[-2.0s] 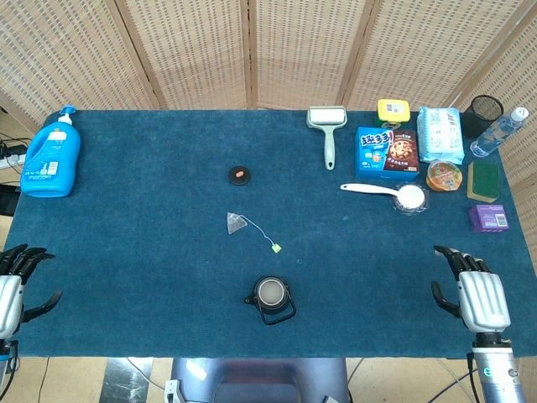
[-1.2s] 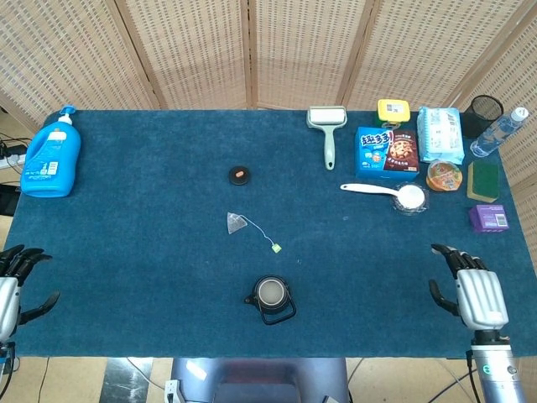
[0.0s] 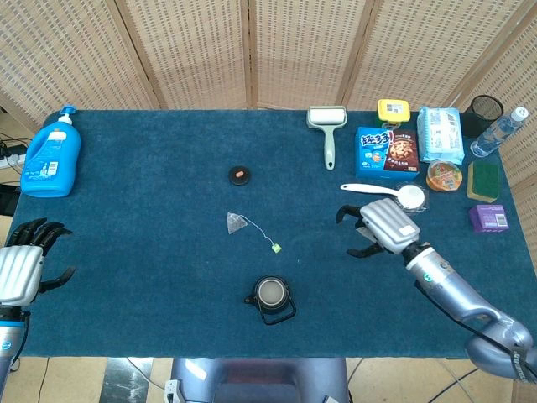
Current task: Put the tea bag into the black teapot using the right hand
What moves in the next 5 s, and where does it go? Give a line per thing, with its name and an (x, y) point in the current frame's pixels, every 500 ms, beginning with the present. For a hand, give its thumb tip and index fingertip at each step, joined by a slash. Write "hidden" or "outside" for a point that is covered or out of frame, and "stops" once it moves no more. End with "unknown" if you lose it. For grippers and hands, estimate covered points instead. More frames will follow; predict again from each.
left robot hand: (75, 267)/(72, 233) (70, 264)/(68, 229) (61, 265)/(58, 230) (55, 268)/(50, 232) (46, 270)/(40, 235) (45, 271)/(39, 236) (45, 271)/(39, 236) (44, 271)/(38, 236) stops
right robot hand: (347, 251)/(337, 222) (305, 254)/(295, 233) (287, 253)/(275, 237) (278, 254)/(268, 242) (277, 250)/(267, 238) (278, 252)/(271, 243) (278, 252)/(273, 244) (279, 252)/(274, 245) (278, 253)/(274, 247) stops

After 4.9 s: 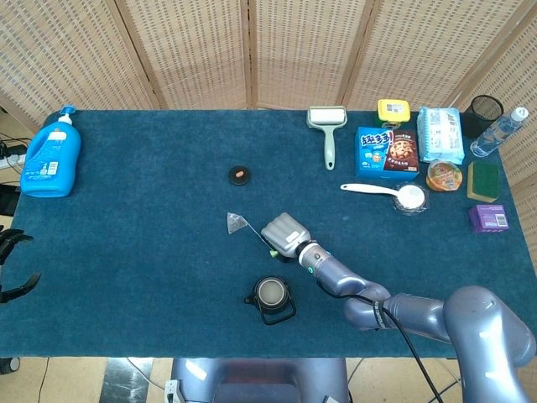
tea bag with string and tag: (239, 224) (242, 225) (255, 235) (279, 261) (283, 273) (289, 282) (278, 274) (278, 277) (281, 281) (276, 296) (272, 294)
left robot hand: (40, 273)/(34, 238) (43, 273)/(37, 239) (47, 275)/(41, 240) (49, 276)/(42, 240) (49, 276)/(43, 241) (48, 277)/(41, 242) (47, 279)/(40, 243) (45, 280)/(39, 245) stops
right robot hand: (276, 256)/(272, 250) (279, 253)/(276, 247) (281, 253)/(279, 246) (284, 254)/(283, 247) (287, 258)/(286, 250) (288, 264)/(287, 256) (287, 272)/(285, 265) (285, 280)/(283, 272) (282, 288)/(280, 280) (282, 300)/(279, 292) (284, 295)/(282, 287)

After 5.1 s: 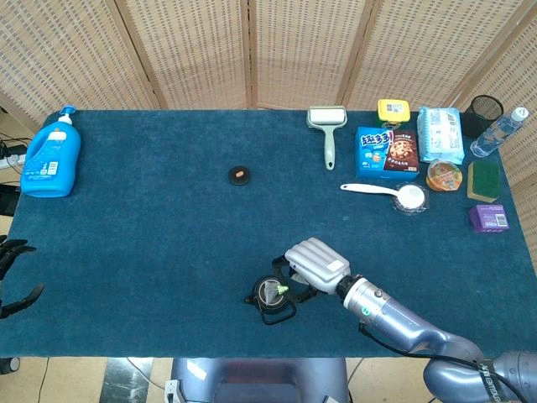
left robot hand: (44, 285)/(37, 249) (44, 285)/(38, 250) (50, 283)/(45, 248) (52, 282)/(48, 246) (48, 283)/(43, 246) (45, 285)/(39, 250) (43, 287)/(37, 252) (43, 288)/(37, 253) (44, 287)/(38, 253) (48, 287)/(43, 252) (57, 287)/(52, 252)
right robot hand: (284, 293)/(283, 285) (299, 276)/(297, 269) (318, 271)/(312, 259) (324, 280)/(306, 259) (313, 295)/(288, 274) (300, 304)/(274, 288) (294, 301)/(271, 287) (292, 303)/(269, 292) (292, 304)/(270, 293) (298, 296)/(274, 276) (316, 282)/(289, 255)

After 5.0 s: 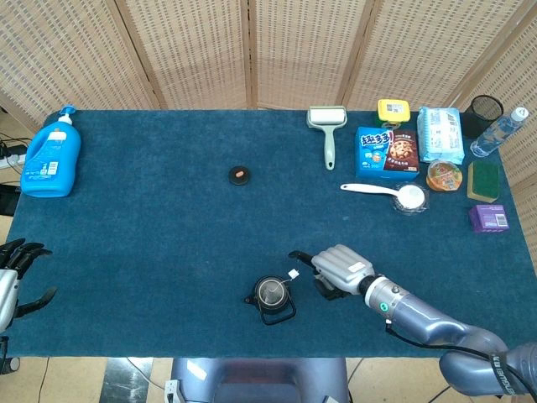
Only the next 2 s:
left robot hand: (57, 287)/(52, 252) (65, 287)/(62, 253) (80, 285)/(73, 243) (85, 292)/(79, 250) (81, 303)/(76, 259)
right robot hand: (316, 282)/(289, 255) (362, 255)/(343, 228) (434, 243)/(428, 215) (463, 265)/(459, 242) (459, 279)/(454, 255)

